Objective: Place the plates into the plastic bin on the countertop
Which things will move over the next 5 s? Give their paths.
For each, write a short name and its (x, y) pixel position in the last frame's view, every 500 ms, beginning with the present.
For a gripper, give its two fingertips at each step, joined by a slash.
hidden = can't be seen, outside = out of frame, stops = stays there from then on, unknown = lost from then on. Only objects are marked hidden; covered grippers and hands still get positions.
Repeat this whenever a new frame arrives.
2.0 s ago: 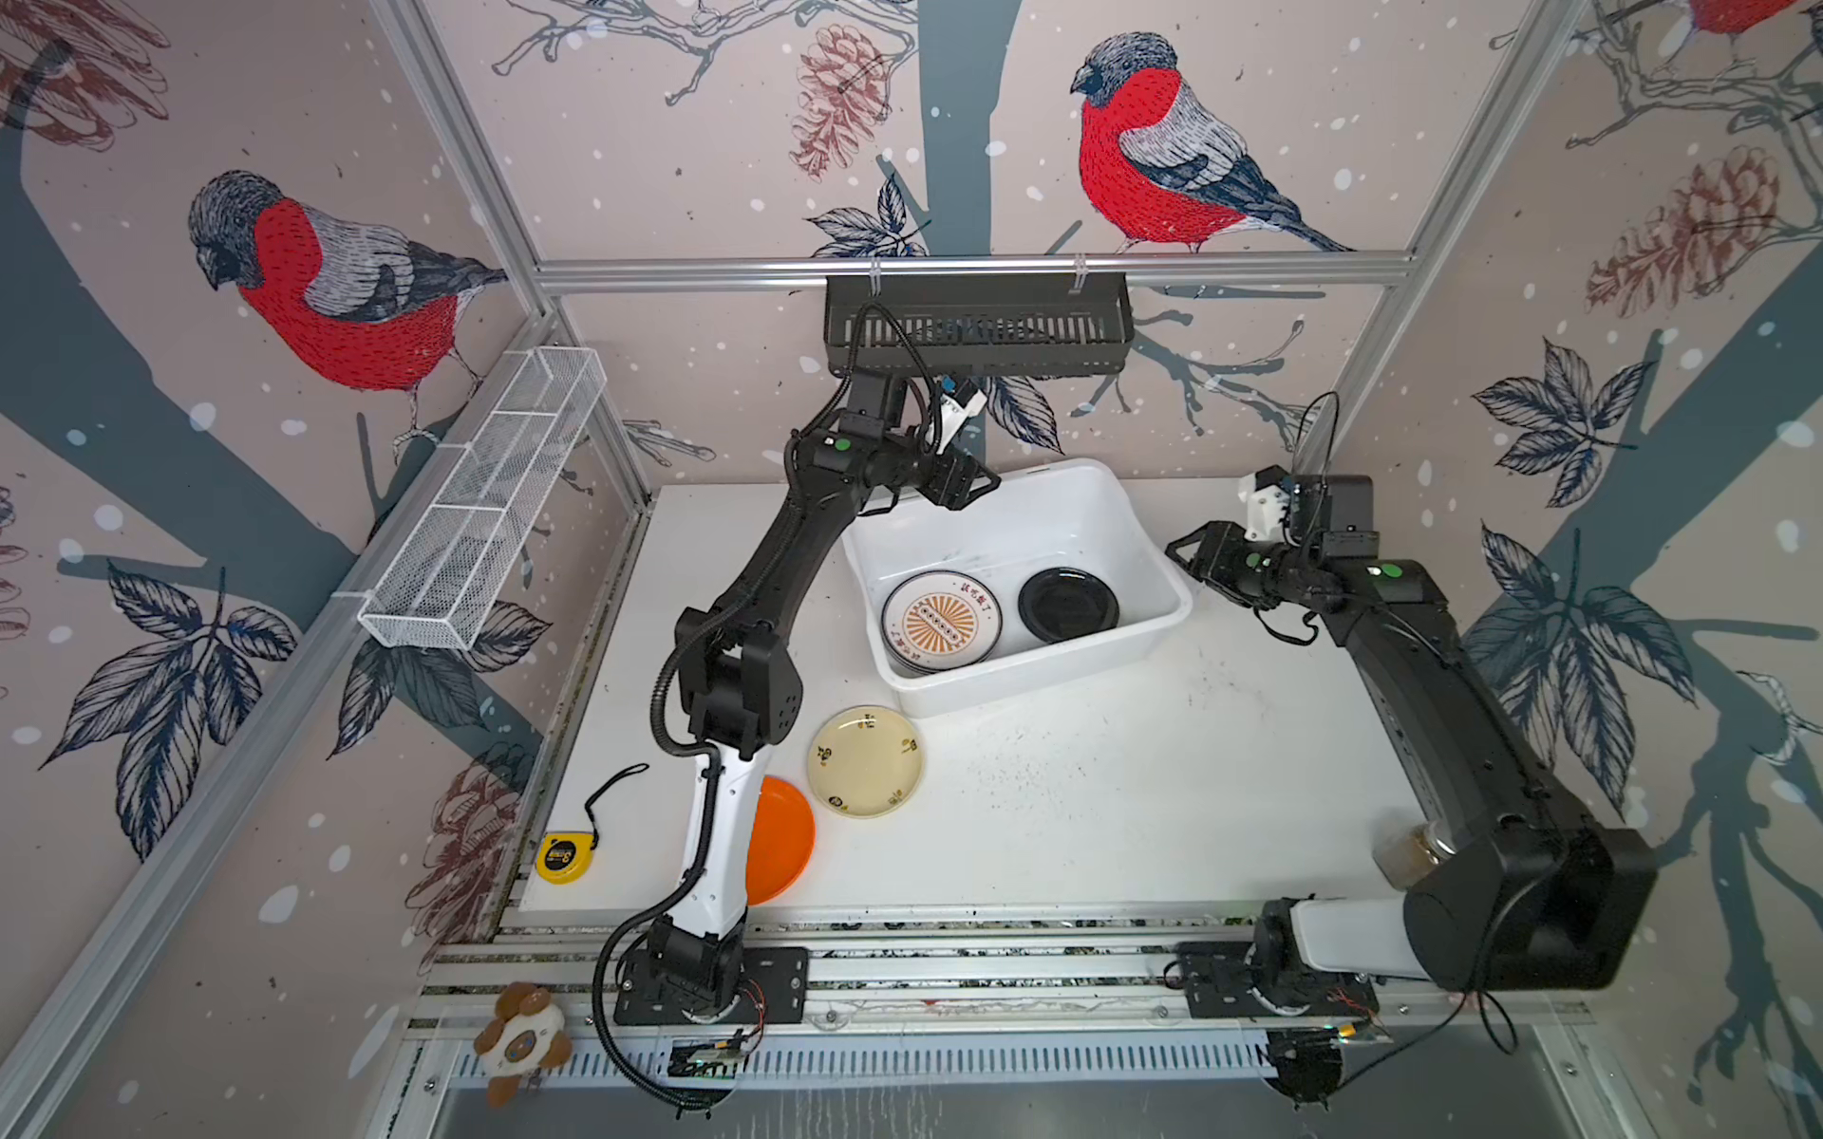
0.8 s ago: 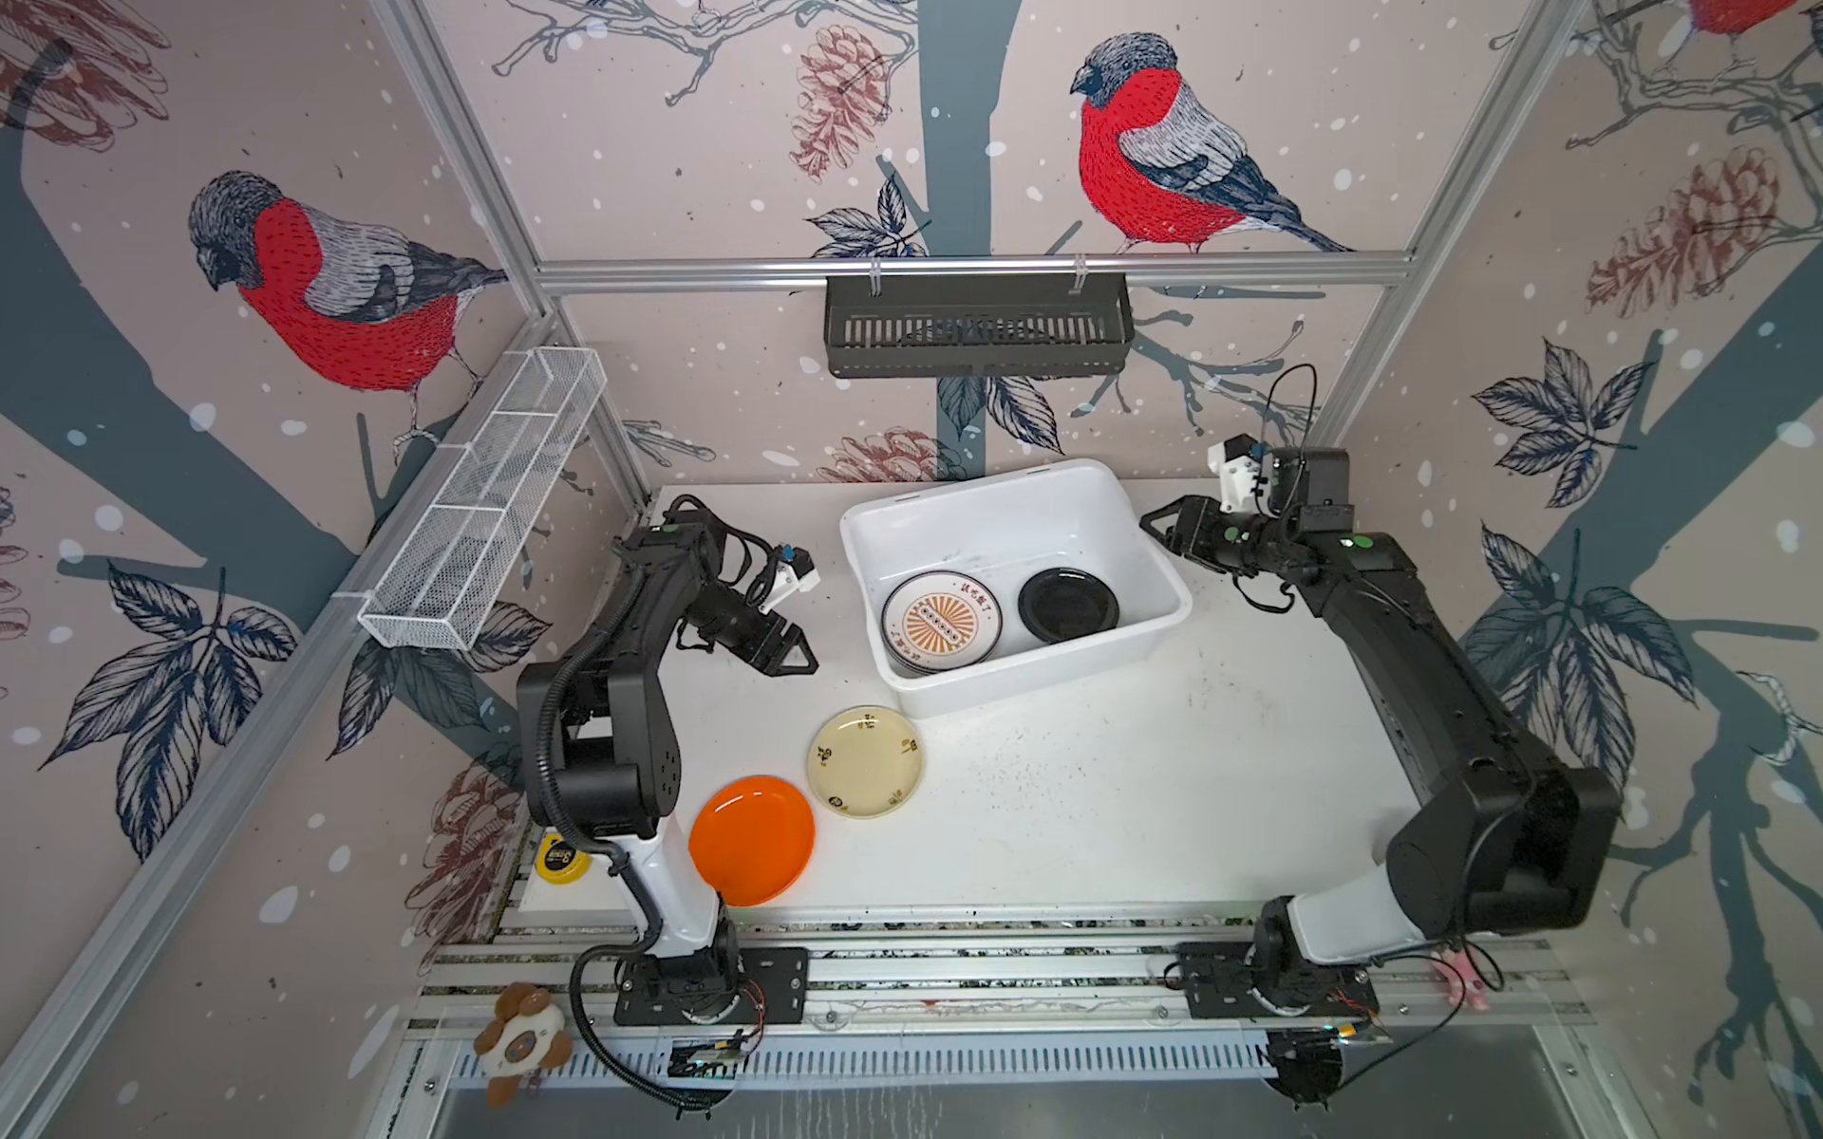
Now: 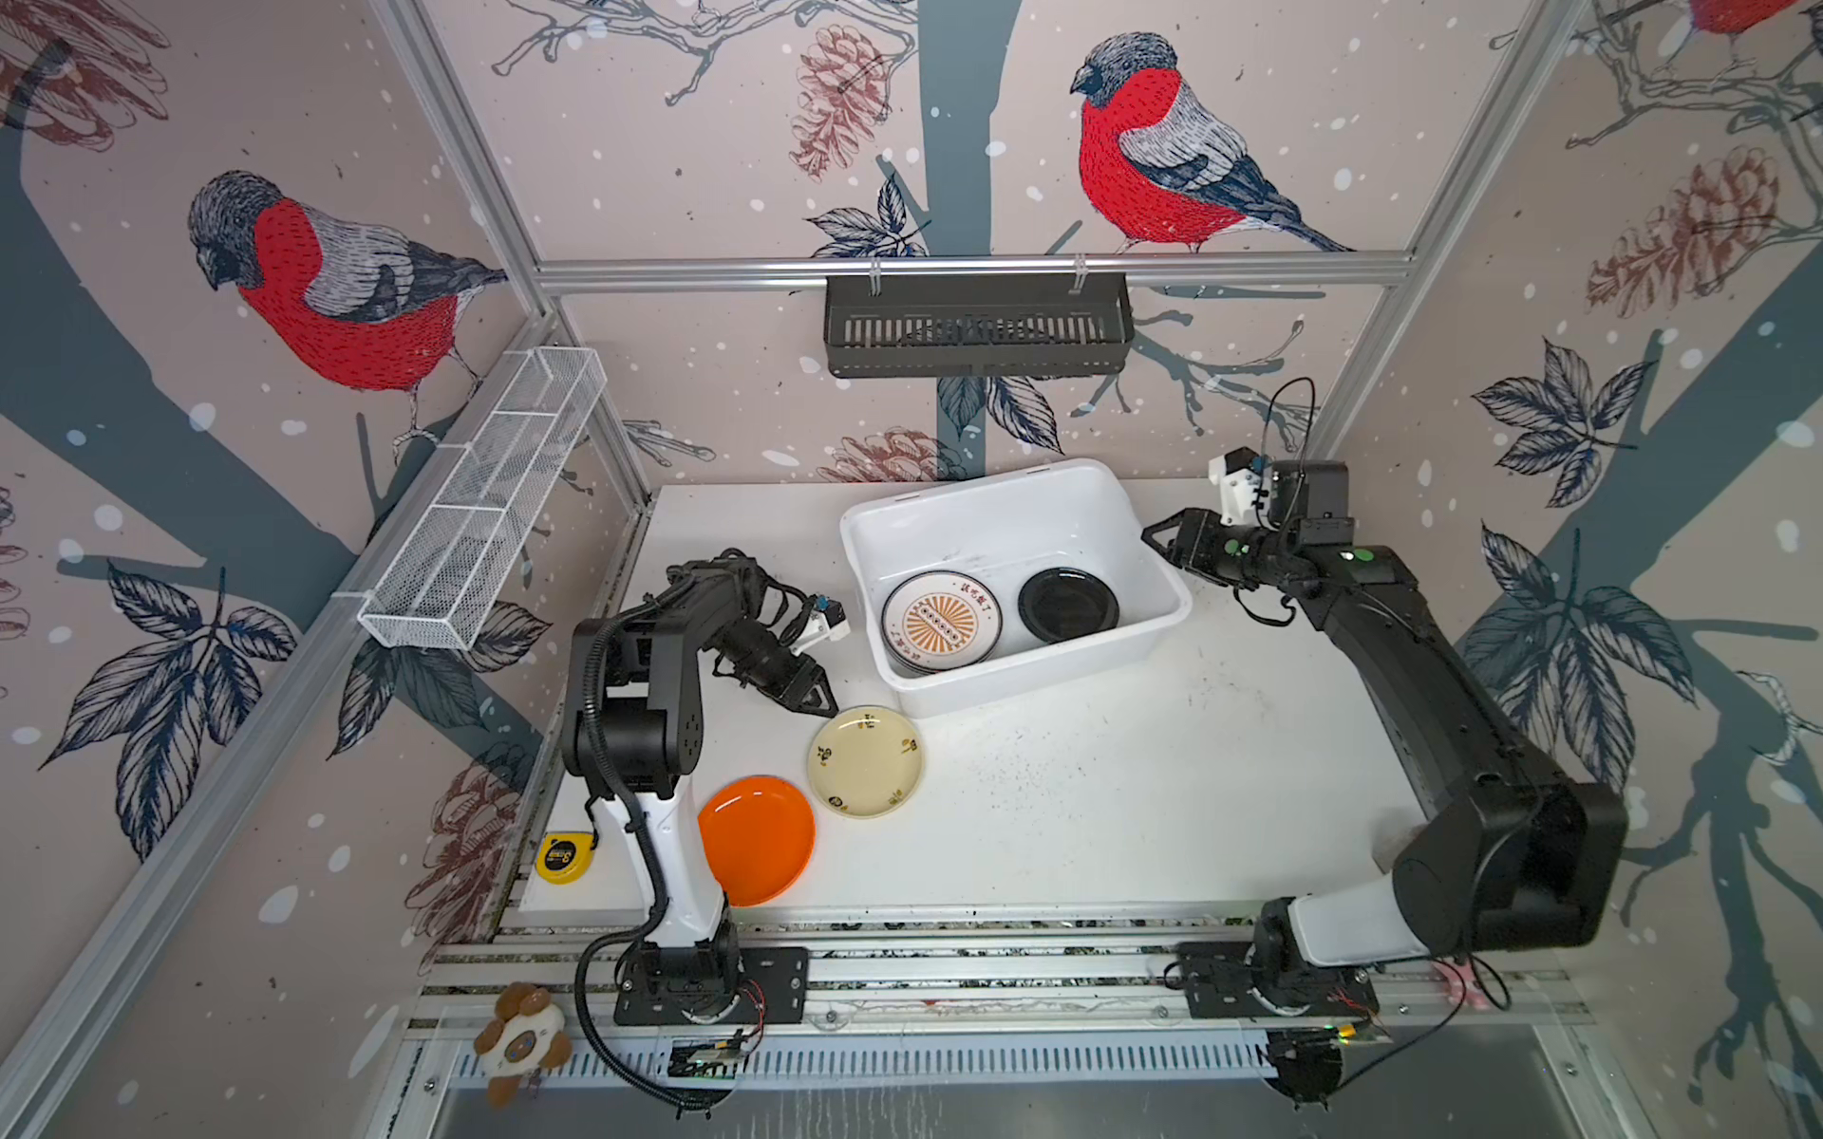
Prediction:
cream plate: (863, 760) (863, 760) (863, 760) (863, 760) (864, 759) (857, 744) (811, 689) (763, 624) (749, 564) (758, 515) (845, 497)
robot's left gripper: (820, 706)/(836, 715) (826, 725)/(841, 733) (830, 725)/(841, 732) (830, 729)/(837, 733) (833, 729)/(836, 731) (824, 714)/(826, 715) (773, 660)/(776, 661) (722, 596)/(725, 597) (705, 540)/(708, 541) (709, 495)/(713, 496) (789, 468)/(792, 469)

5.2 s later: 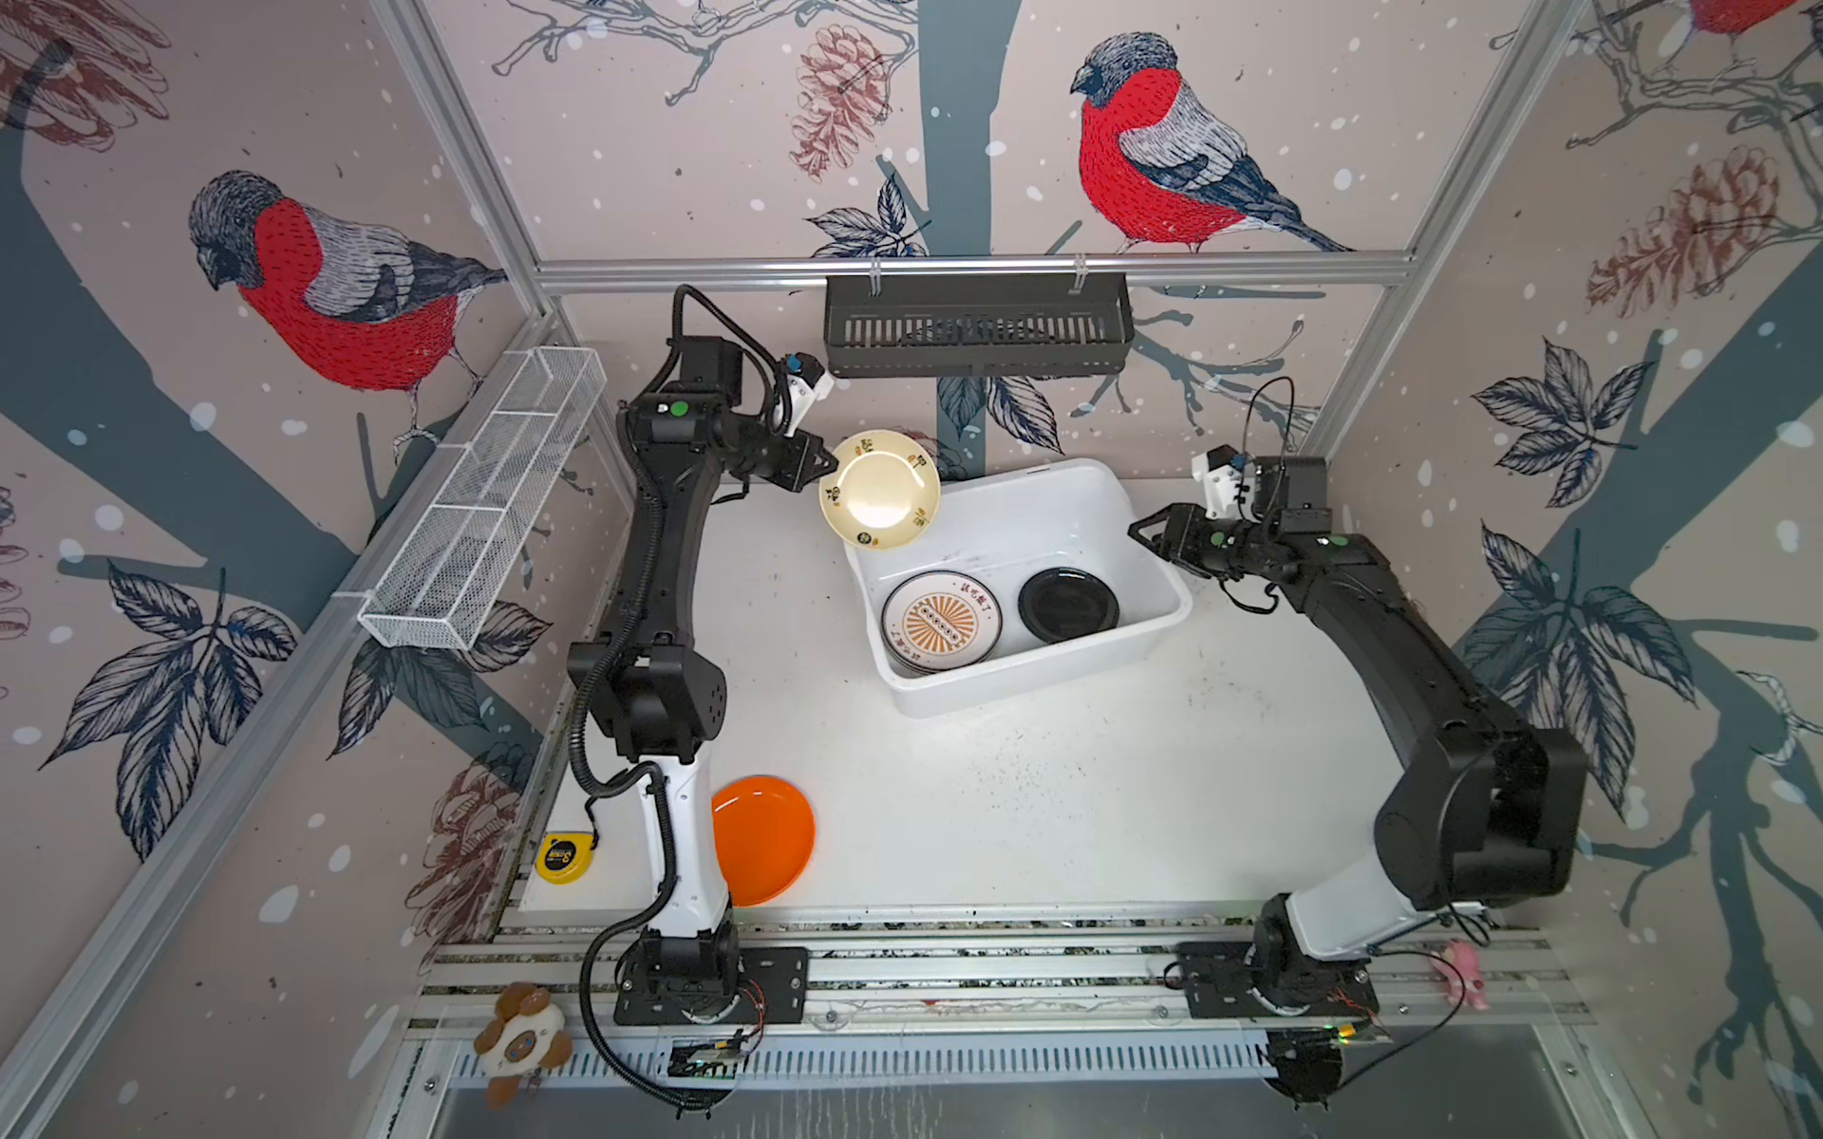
cream plate: (880, 490) (982, 518) (1042, 552) (1062, 577) (1069, 590) (1073, 594) (1077, 581) (1075, 579) (1069, 588) stops
robot's left gripper: (832, 463)/(836, 465) (944, 485)/(947, 487) (1014, 526)/(1016, 528) (1028, 550)/(1030, 552) (1032, 566)/(1035, 567) (1036, 569)/(1038, 571) (1035, 561)/(1037, 562) (1035, 555)/(1037, 556) (1025, 572)/(1028, 572) stops
robot's right gripper: (1132, 528)/(1151, 539) (1148, 530)/(1169, 541) (1164, 551)/(1187, 563) (1168, 557)/(1191, 571) (1163, 562)/(1186, 575) stops

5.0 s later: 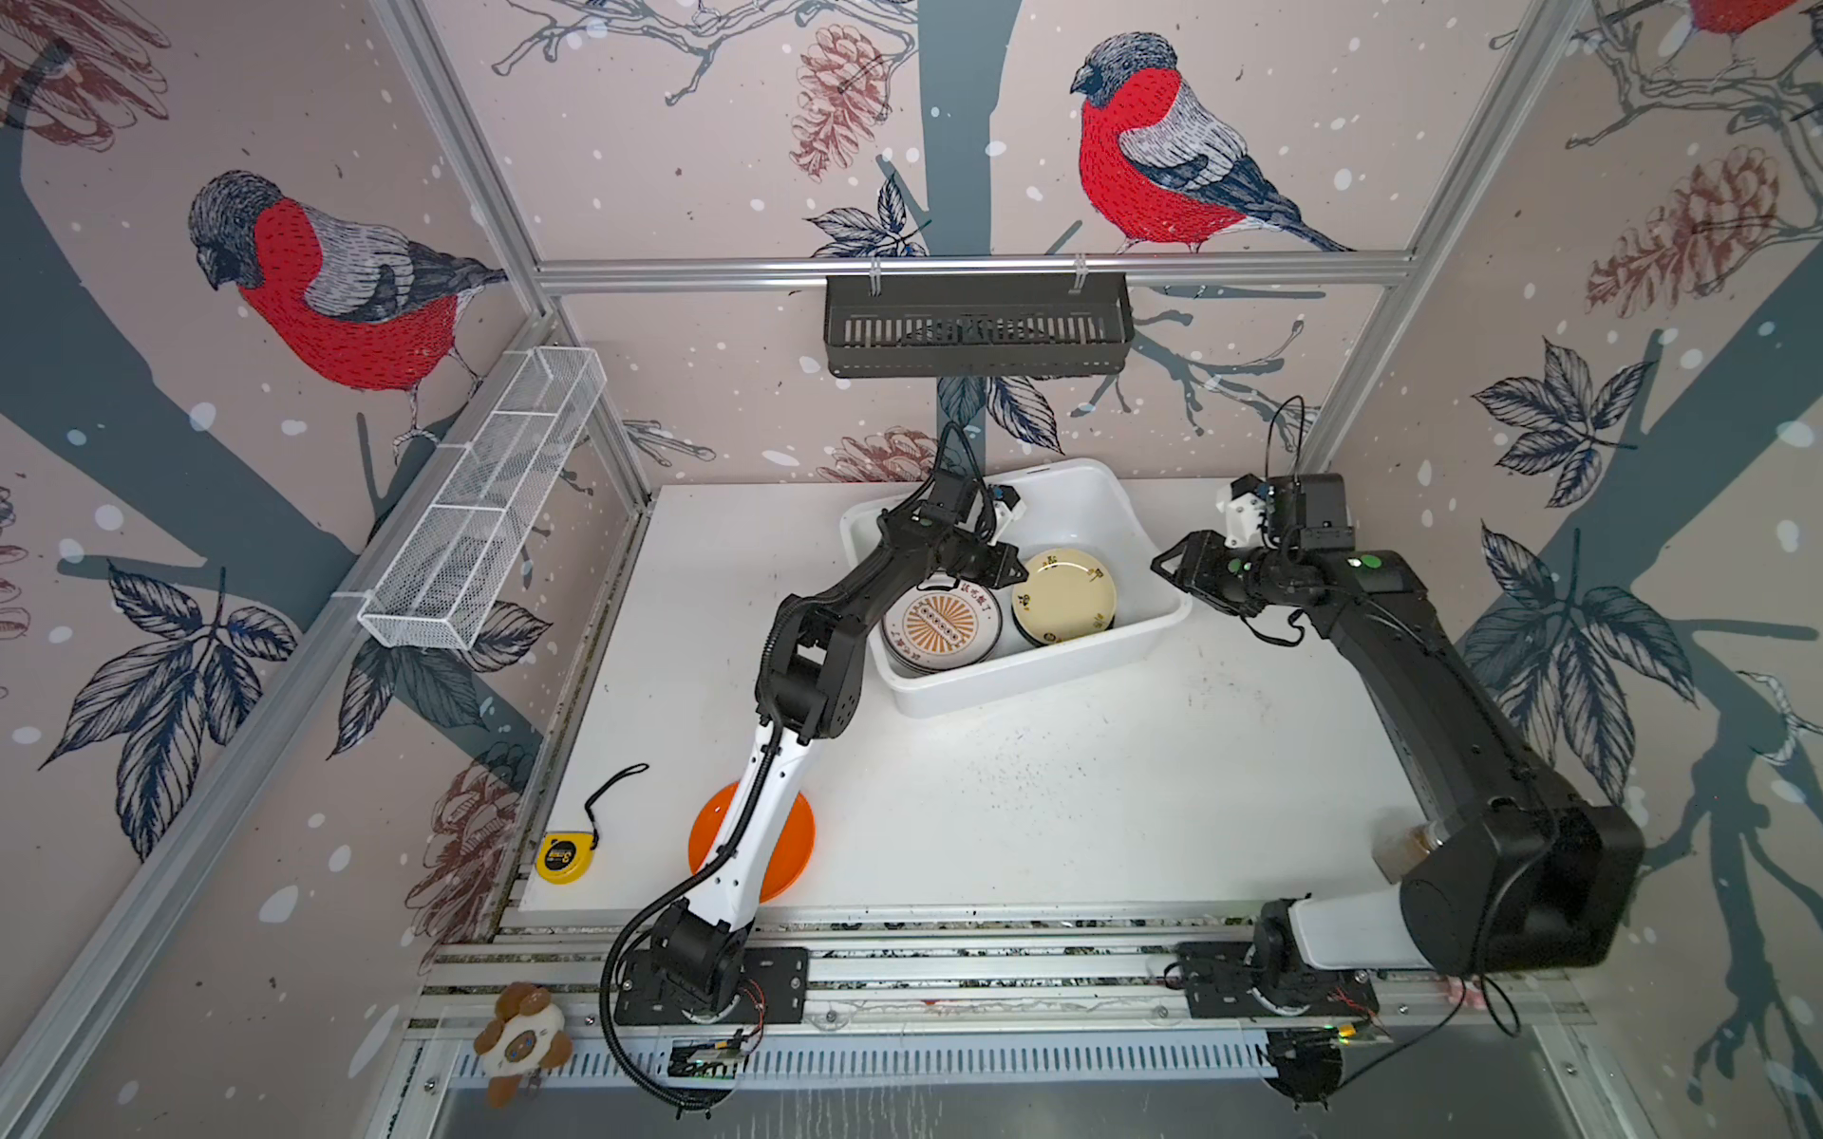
robot's left gripper: (1025, 575)/(1027, 576) (1022, 575)/(1028, 577) (1022, 577)/(1033, 580) (1023, 579)/(1038, 584) (1019, 572)/(1040, 579) (1020, 584)/(1041, 590) (1003, 526)/(1031, 539) (868, 495)/(901, 521) (725, 623)/(759, 647) (733, 724)/(757, 748) (747, 739)/(763, 760)
robot's right gripper: (1154, 562)/(1176, 576) (1153, 565)/(1176, 579) (1153, 565)/(1176, 579) (1152, 566)/(1175, 580) (1151, 561)/(1173, 575) (1148, 563)/(1171, 576) (1148, 558)/(1171, 572) (1145, 543)/(1167, 555) (1129, 524)/(1149, 533) stops

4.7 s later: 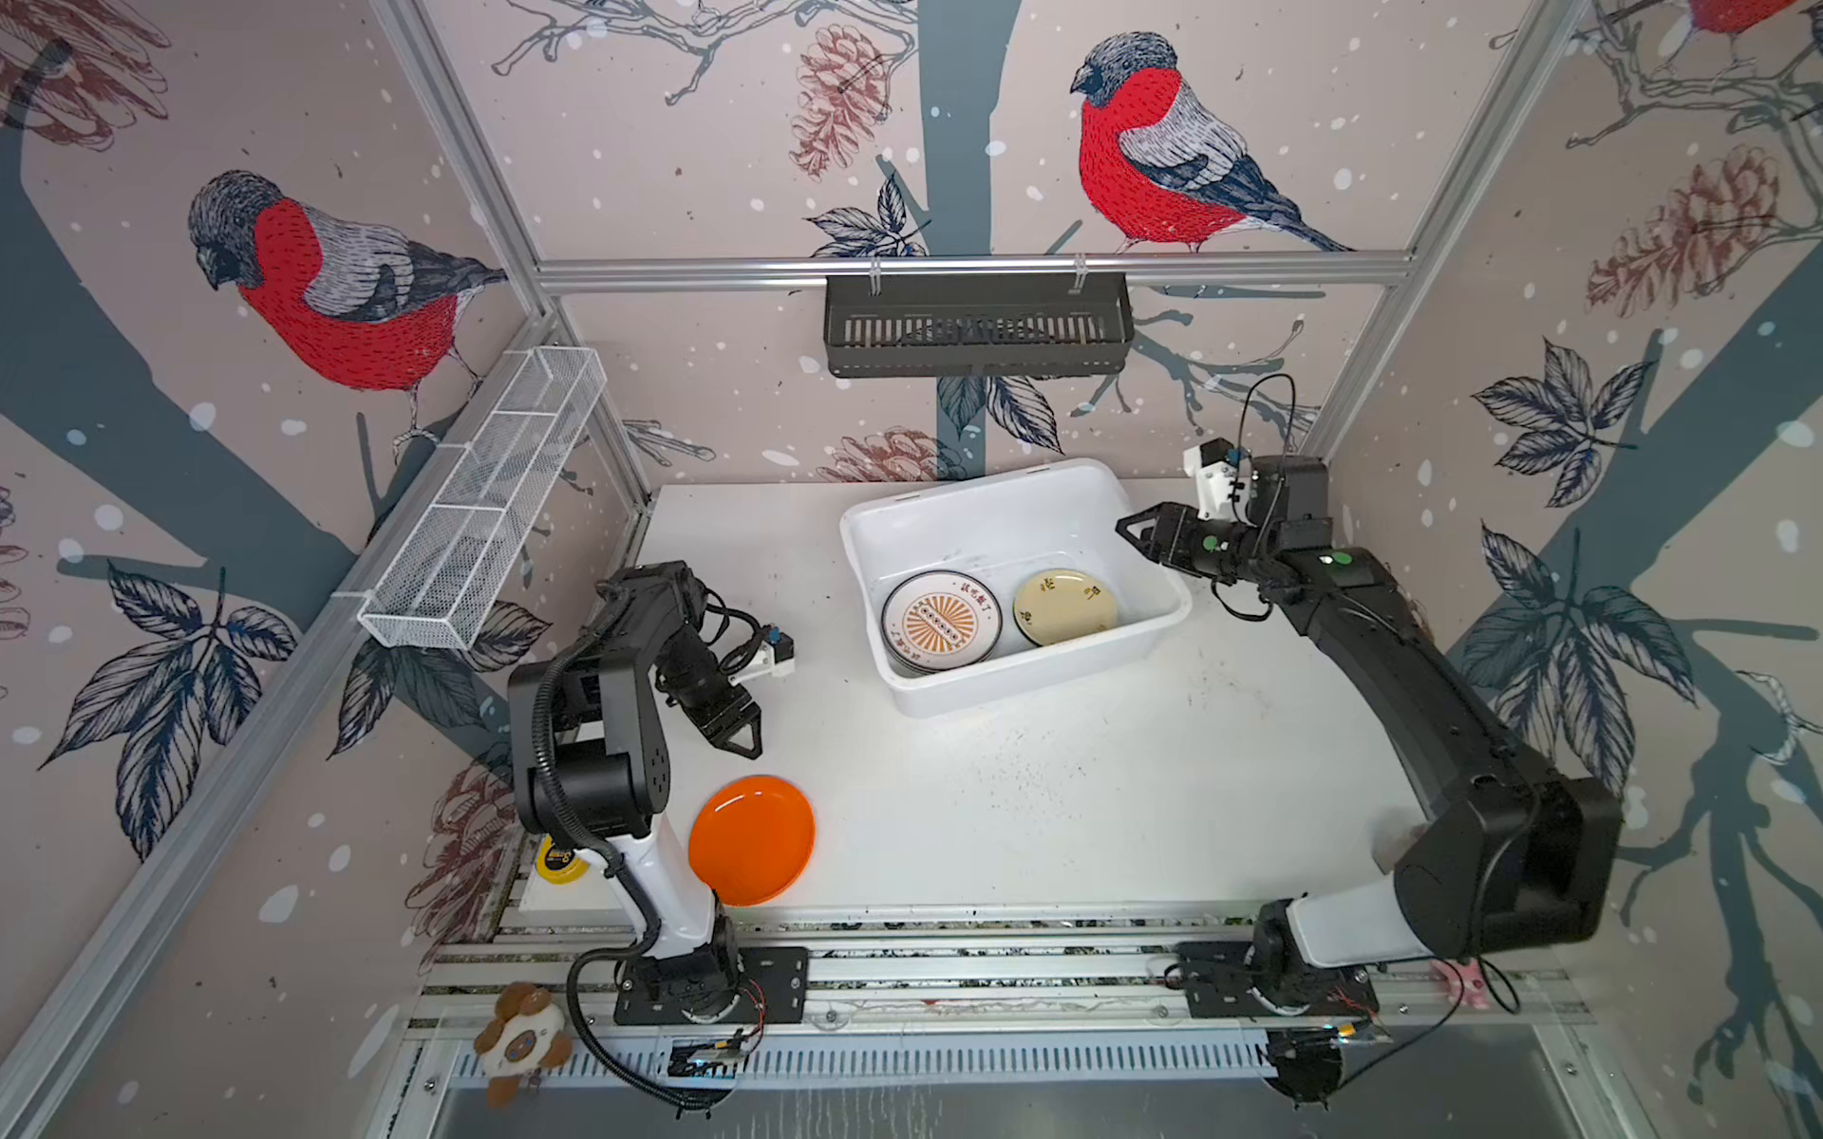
orange plate: (752, 840) (752, 840) (752, 840) (752, 840) (752, 840) (752, 840) (752, 840) (773, 832) (778, 802) (777, 757) (776, 710)
robot's left gripper: (736, 734)/(757, 757) (756, 743)/(770, 765) (760, 761)/(770, 781) (763, 771)/(771, 789) (758, 783)/(763, 798) (760, 780)/(763, 789) (760, 778)/(763, 788) (759, 783)/(761, 788) (758, 758)/(759, 760) (742, 716)/(744, 718) (730, 675)/(733, 676)

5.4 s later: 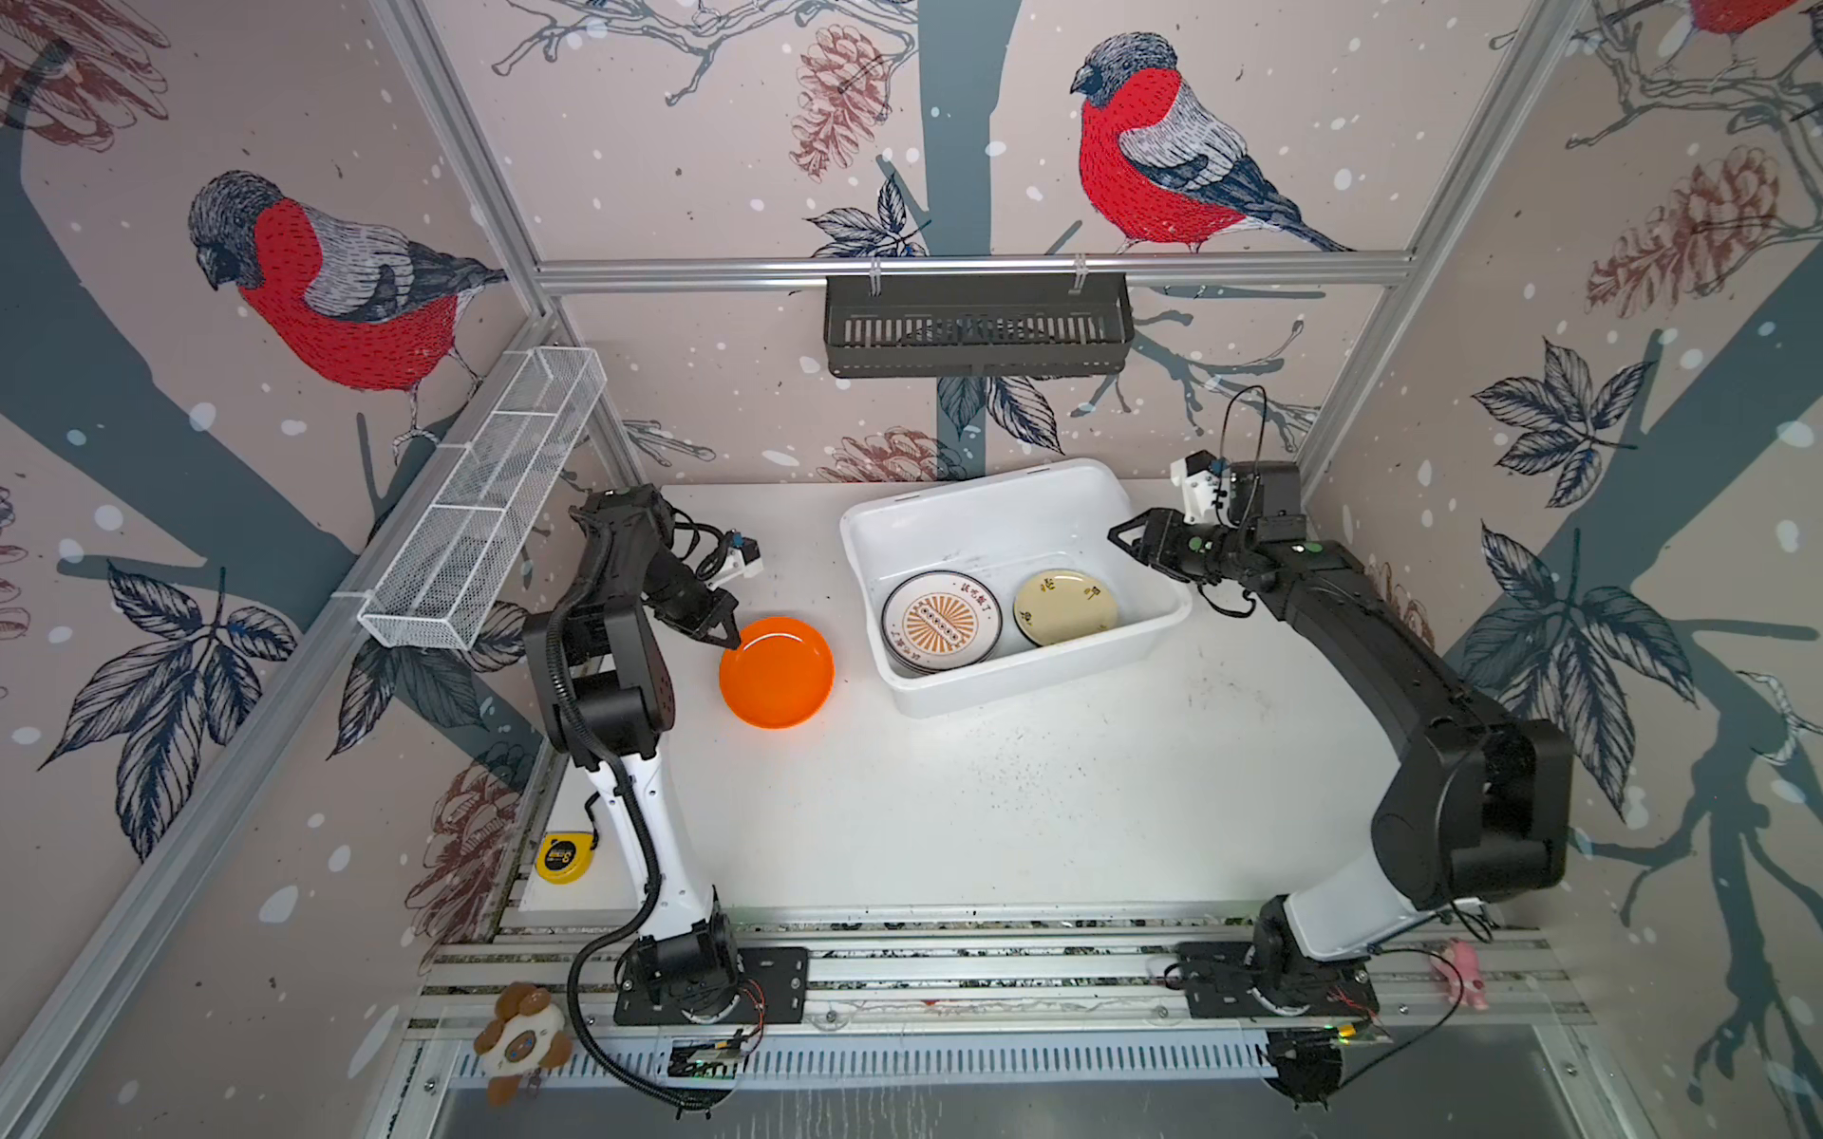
orange plate: (775, 672) (773, 621) (772, 594) (778, 557) (783, 509) (780, 479) (780, 456) (802, 454) (862, 476) (944, 507) (1005, 540)
robot's left gripper: (734, 645)/(737, 646) (729, 594)/(732, 595) (727, 575)/(730, 576) (728, 545)/(731, 546) (740, 506)/(744, 506) (735, 479)/(739, 479) (727, 460)/(731, 460) (747, 453)/(750, 452) (800, 466)/(803, 467) (885, 482)/(888, 483) (961, 521)/(964, 522)
robot's right gripper: (1113, 532)/(1132, 542) (1112, 528)/(1131, 538) (1111, 527)/(1130, 538) (1109, 527)/(1128, 538) (1110, 530)/(1129, 541) (1106, 530)/(1126, 541) (1101, 530)/(1122, 541) (1101, 528)/(1122, 538) (1108, 524)/(1129, 534) (1138, 511)/(1160, 522) (1174, 532)/(1196, 543)

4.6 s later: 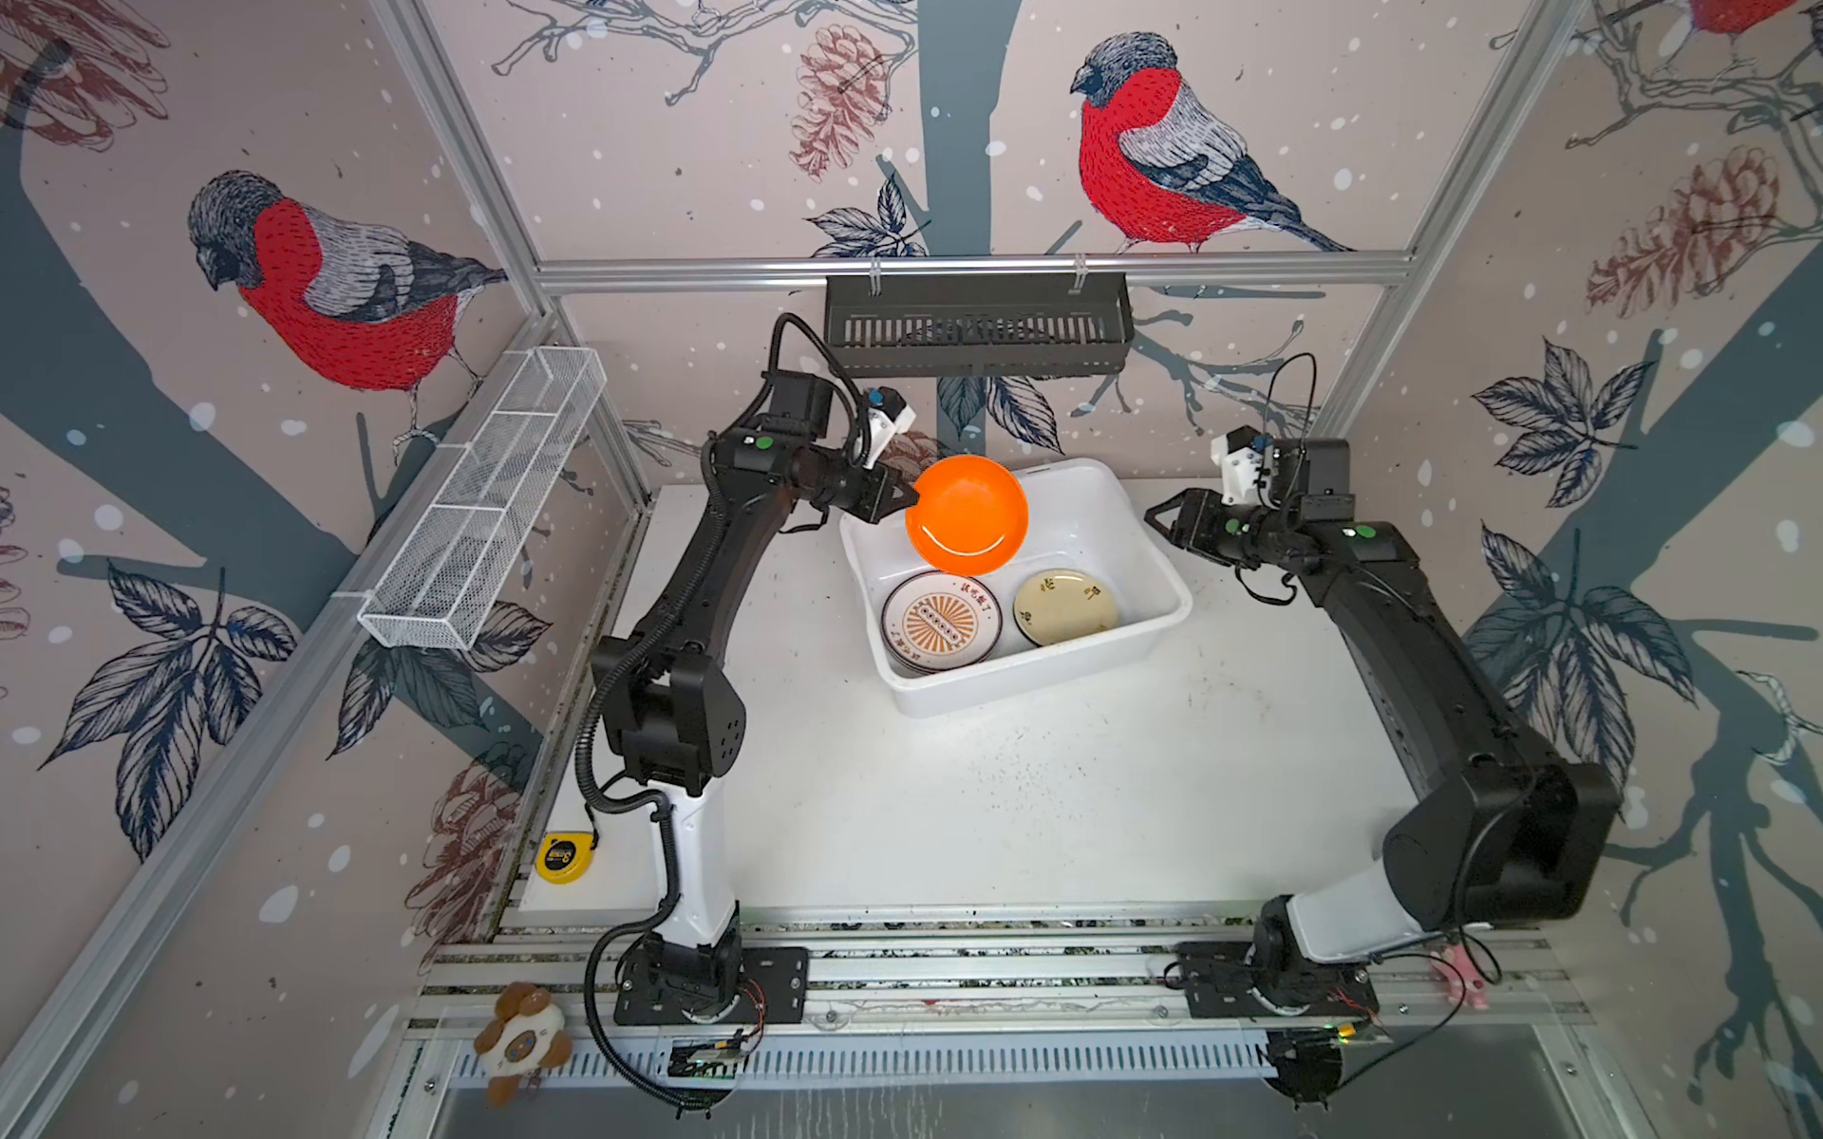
orange plate: (966, 515) (1020, 550) (1025, 567) (1030, 573) (1045, 568) (1063, 565) (1067, 579) (1068, 588) stops
robot's left gripper: (913, 496)/(916, 498) (970, 526)/(973, 528) (978, 545)/(981, 546) (982, 560)/(985, 561) (1002, 548)/(1005, 549) (1017, 550)/(1020, 551) (1021, 564)/(1023, 565) (1024, 573)/(1027, 574) stops
robot's right gripper: (1149, 514)/(1171, 524) (1184, 538)/(1207, 549) (1202, 555)/(1226, 566) (1198, 563)/(1221, 577) (1200, 553)/(1223, 568) (1196, 556)/(1219, 573) (1188, 563)/(1211, 580) (1186, 571)/(1209, 588) stops

